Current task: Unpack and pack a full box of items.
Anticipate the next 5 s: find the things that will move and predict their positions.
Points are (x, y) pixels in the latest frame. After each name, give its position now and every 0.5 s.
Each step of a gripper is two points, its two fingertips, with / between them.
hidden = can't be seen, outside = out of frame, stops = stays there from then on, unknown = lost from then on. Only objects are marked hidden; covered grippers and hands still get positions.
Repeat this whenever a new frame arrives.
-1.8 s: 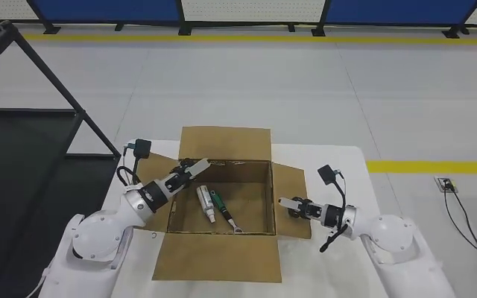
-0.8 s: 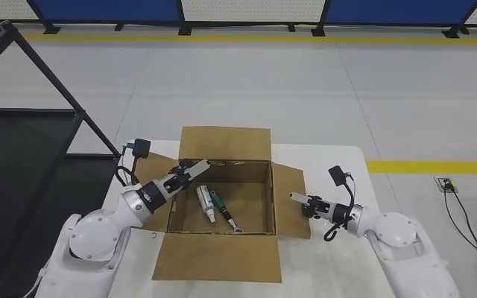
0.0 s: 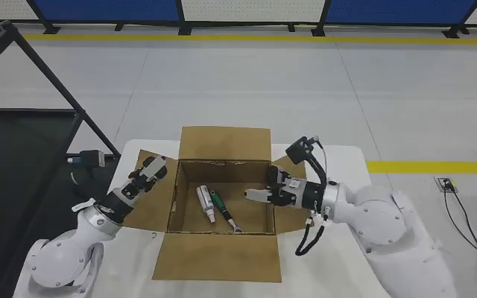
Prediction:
robot's left gripper: (160, 162)/(163, 159) (141, 175)/(133, 171) (127, 169)/(114, 159) (97, 179)/(78, 164) (97, 183)/(81, 168) (93, 191)/(79, 173) (92, 191)/(77, 174) (91, 192)/(76, 175) (89, 192)/(74, 175) (89, 191)/(74, 174) (90, 190)/(76, 173)
robot's right gripper: (246, 197)/(268, 173) (223, 194)/(251, 169) (200, 204)/(234, 172) (194, 211)/(227, 181) (193, 218)/(225, 188) (187, 217)/(220, 190) (199, 214)/(213, 203) (205, 218)/(218, 207) (208, 222)/(219, 213) (217, 224)/(224, 217) (214, 221)/(230, 208)

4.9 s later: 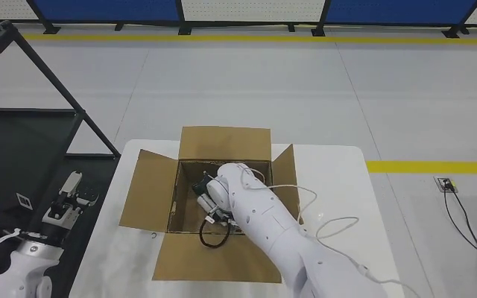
white bottle: (208, 208) (207, 207) (208, 208) (205, 206) (201, 203) (198, 198) (205, 198) (223, 200) (236, 205) (240, 205) (242, 207)
robot's left gripper: (89, 190)/(76, 173) (92, 191)/(79, 174) (90, 192)/(77, 175) (86, 194)/(72, 177) (91, 192)/(78, 176) (96, 191)/(85, 174) (100, 189)/(90, 173) (101, 187)/(92, 170) (101, 187)/(92, 170) (100, 189)/(91, 173) (98, 191)/(89, 175)
robot's right gripper: (219, 222)/(230, 213) (201, 216)/(221, 201) (204, 219)/(219, 208) (208, 219)/(220, 209) (201, 215)/(210, 208) (198, 205)/(207, 199) (203, 202)/(212, 196) (224, 204)/(233, 198) (232, 217)/(249, 207) (230, 212)/(248, 201) (234, 209)/(252, 200)

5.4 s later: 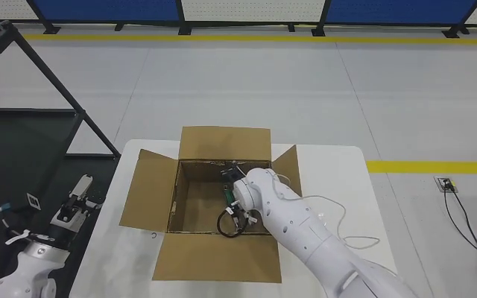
white bottle: (242, 207) (238, 203) (224, 195) (224, 195) (223, 195) (302, 175) (354, 232) (359, 241) (357, 240) (355, 242) (353, 242)
robot's left gripper: (97, 192)/(87, 176) (94, 192)/(83, 176) (100, 187)/(90, 171) (114, 184)/(107, 172) (118, 186)/(111, 175) (107, 181)/(99, 174) stops
robot's right gripper: (235, 209)/(252, 201) (237, 209)/(247, 204) (220, 203)/(229, 196) (213, 203)/(223, 194) (208, 199)/(218, 190) (284, 166)/(299, 161) (352, 234)/(364, 237) (347, 240)/(358, 244) (351, 241)/(362, 245) (343, 240)/(375, 251) (341, 237)/(376, 249)

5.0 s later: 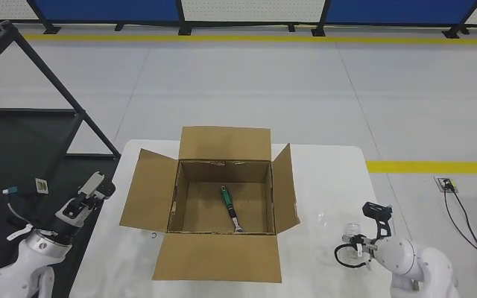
robot's left gripper: (107, 181)/(99, 174) (107, 181)/(99, 174) (107, 181)/(99, 174) (107, 181)/(99, 174) (102, 179)/(90, 173) (100, 181)/(88, 174) (92, 183)/(76, 176) stops
robot's right gripper: (341, 237)/(376, 249) (334, 218)/(381, 228) (261, 189)/(319, 162) (192, 205)/(236, 164) (187, 206)/(227, 175) (194, 207)/(233, 182) (213, 212)/(245, 196) (220, 211)/(241, 202) (225, 215)/(242, 207) (228, 215)/(237, 212) (225, 207)/(228, 205)

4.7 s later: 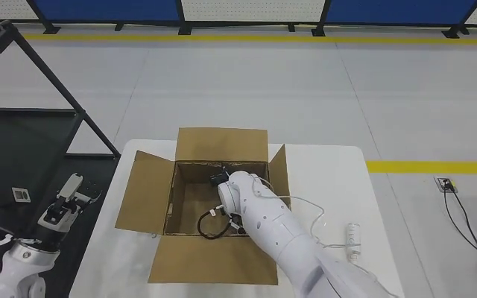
green-handled ratchet wrench: (231, 210) (223, 203) (213, 193) (224, 186) (284, 168) (336, 164) (349, 209) (341, 232) (337, 246) (333, 249) (332, 248)
robot's right gripper: (230, 213)/(234, 211) (219, 203)/(223, 202) (209, 194)/(212, 192) (218, 191)/(222, 188) (218, 183)/(222, 180) (333, 159)/(335, 159) (341, 210)/(344, 211) (337, 226)/(340, 227) (332, 244)/(336, 245) (329, 247)/(333, 248) (325, 246)/(336, 249)

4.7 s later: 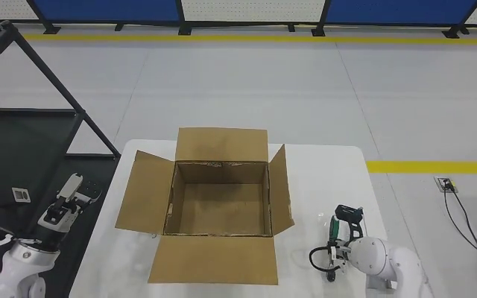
robot's left gripper: (92, 183)/(76, 176) (92, 183)/(76, 176) (92, 183)/(76, 176) (92, 183)/(76, 176) (93, 183)/(77, 176) (72, 179)/(52, 170) stops
robot's right gripper: (329, 246)/(332, 247) (324, 246)/(338, 250) (326, 241)/(341, 246) (312, 228)/(338, 231) (304, 230)/(337, 234) (300, 211)/(310, 217) (291, 228)/(306, 224) (330, 249)/(357, 248) (320, 249)/(360, 247) (312, 249)/(359, 244) (305, 247)/(348, 244)

